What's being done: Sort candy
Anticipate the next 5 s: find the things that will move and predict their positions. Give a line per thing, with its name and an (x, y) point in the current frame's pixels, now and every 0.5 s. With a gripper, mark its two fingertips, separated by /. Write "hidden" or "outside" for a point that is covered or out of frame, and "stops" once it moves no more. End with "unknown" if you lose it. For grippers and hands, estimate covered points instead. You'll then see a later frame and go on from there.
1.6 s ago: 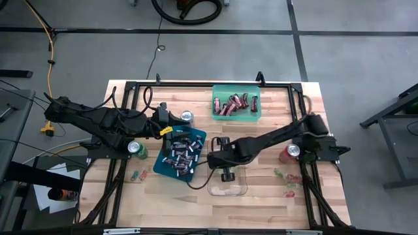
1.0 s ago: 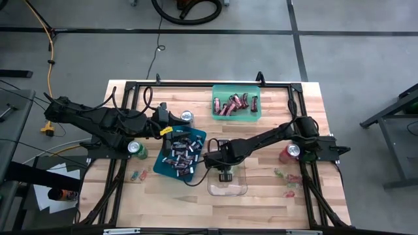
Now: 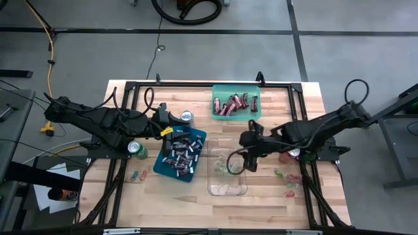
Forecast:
pink wrapped candy: (143, 175) hidden hidden hidden hidden hidden (204, 151) hidden hidden (225, 160) (225, 160)
robot's left gripper: (189, 124)/(190, 133) (165, 164)/(164, 172) (138, 173)/(143, 180) (140, 170)/(146, 175) (146, 174)/(148, 175) (160, 181)/(160, 181) (210, 150)/(210, 150) (229, 161)/(229, 161) (227, 164)/(227, 164) (227, 161)/(227, 167) (216, 146)/(216, 155)
robot's right gripper: (238, 153)/(240, 144) (237, 151)/(240, 142) (237, 150)/(240, 141) (236, 146)/(239, 138) (236, 146)/(239, 138) (235, 147)/(238, 139) (239, 141)/(242, 132) (242, 134)/(245, 125) (241, 132)/(245, 124) (240, 133)/(244, 125) (252, 149)/(255, 141)

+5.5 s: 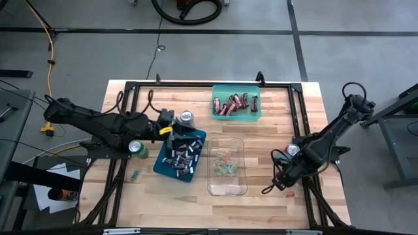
green wrapped candy: hidden hidden hidden hidden hidden hidden hidden (252, 152) (242, 155) hidden (219, 163)
robot's right gripper: (280, 180)/(286, 174) (280, 177)/(286, 172) (281, 174)/(287, 169) (278, 183)/(285, 179) (277, 177)/(284, 176) (278, 174)/(285, 173) (277, 178)/(278, 177) (258, 140)/(258, 140) (234, 165)/(234, 165) (223, 162)/(223, 161) (223, 166)/(223, 158)

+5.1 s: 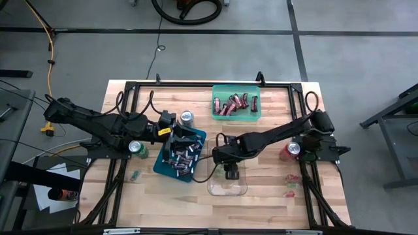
robot's right gripper: (225, 166)/(225, 158) (253, 175)/(254, 165) (287, 203)/(287, 192) (289, 199)/(290, 189) (275, 196)/(275, 195) (283, 201)/(283, 198) (290, 210)/(288, 198) (288, 208)/(286, 196) (290, 201)/(290, 199) (274, 188)/(274, 187) (291, 202)/(291, 198)

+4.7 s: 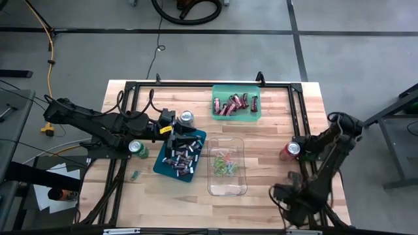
red wrapped candy: hidden hidden hidden (254, 164) (233, 159) (219, 156) (218, 157) (220, 159) (221, 161) stops
robot's left gripper: (196, 131)/(196, 139) (196, 131)/(196, 139) (196, 131)/(196, 139) (196, 131)/(196, 139) (196, 136)/(195, 145) (196, 136)/(195, 144) (196, 136)/(195, 144) (196, 136)/(195, 144) (196, 135)/(195, 144) (186, 147)/(185, 156) (139, 164)/(142, 171)
robot's right gripper: (283, 194)/(283, 194) (293, 199)/(294, 191) (294, 198)/(294, 195) (265, 180)/(265, 180) (237, 152)/(237, 152) (218, 150)/(218, 150) (222, 157)/(222, 157) (223, 160)/(223, 159) (224, 162)/(224, 152) (242, 138)/(247, 127) (245, 142)/(251, 133)

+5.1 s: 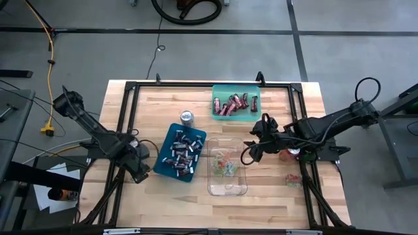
blue wrapped candy: hidden hidden hidden hidden (206, 154) (215, 155) (224, 155) (232, 156) (232, 156) (232, 156) hidden
robot's left gripper: (136, 165)/(140, 172) (134, 167)/(138, 174) (134, 170)/(137, 176) (146, 184)/(146, 184) (201, 152)/(201, 152) (235, 159)/(235, 159) (232, 159)/(233, 165) (213, 143)/(212, 153) (187, 130)/(187, 138) stops
robot's right gripper: (245, 142)/(250, 133) (245, 143)/(250, 134) (244, 143)/(250, 134) (243, 143)/(249, 135) (237, 144)/(241, 134) (243, 137)/(246, 127) (242, 137)/(246, 127) (261, 164)/(265, 156) (290, 185)/(294, 176) (292, 189)/(295, 180) (295, 185)/(295, 184)

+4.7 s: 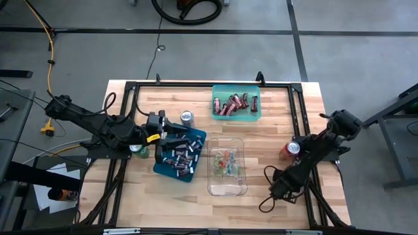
dark pink wrapped candy: hidden hidden (293, 177) (293, 177) (293, 177) (293, 177) hidden hidden hidden (234, 164) hidden
robot's right gripper: (296, 187)/(297, 184) (273, 186)/(273, 186) (232, 160)/(232, 160) (224, 163)/(224, 163) (225, 170)/(224, 163) (236, 169)/(235, 158) (284, 183)/(286, 172) (291, 182)/(293, 172) (287, 182)/(287, 181) (245, 163)/(245, 162) (225, 157)/(225, 157)

